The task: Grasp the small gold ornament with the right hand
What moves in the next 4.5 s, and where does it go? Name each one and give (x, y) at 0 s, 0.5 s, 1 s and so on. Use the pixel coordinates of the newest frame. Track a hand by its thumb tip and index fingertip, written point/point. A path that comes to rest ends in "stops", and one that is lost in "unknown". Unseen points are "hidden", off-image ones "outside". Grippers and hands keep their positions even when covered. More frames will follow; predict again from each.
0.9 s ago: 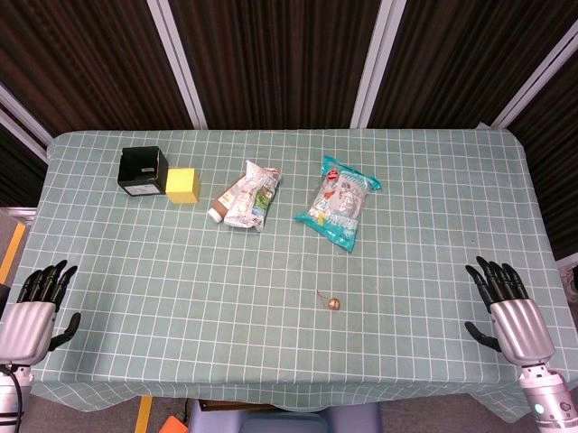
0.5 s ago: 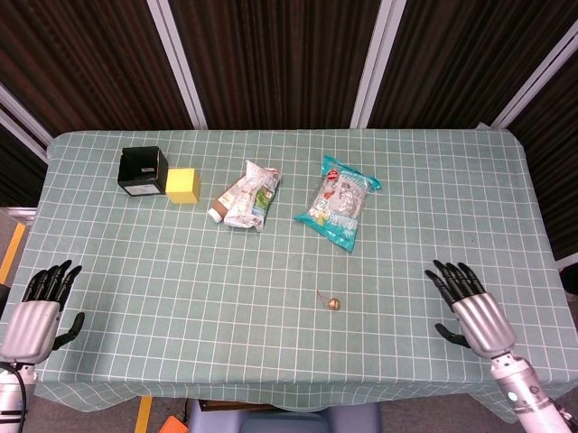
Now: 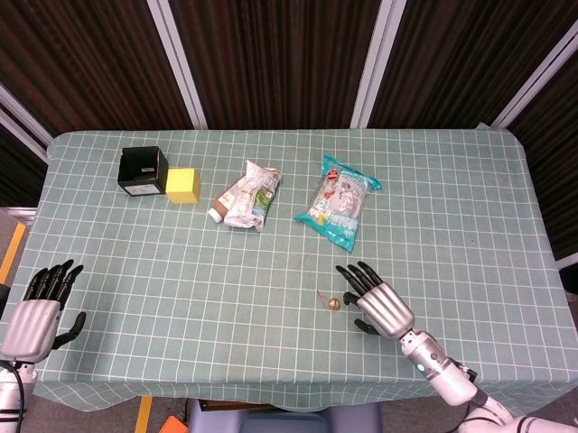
right robot hand: (356, 321)/(347, 302) (340, 306)/(336, 296) (338, 306)/(334, 298) (336, 306)/(333, 300) (330, 305)/(327, 300) (328, 303)/(326, 297) (327, 303)/(325, 298) (325, 307)/(322, 301) (378, 313)/(377, 289) (466, 321)/(471, 269)

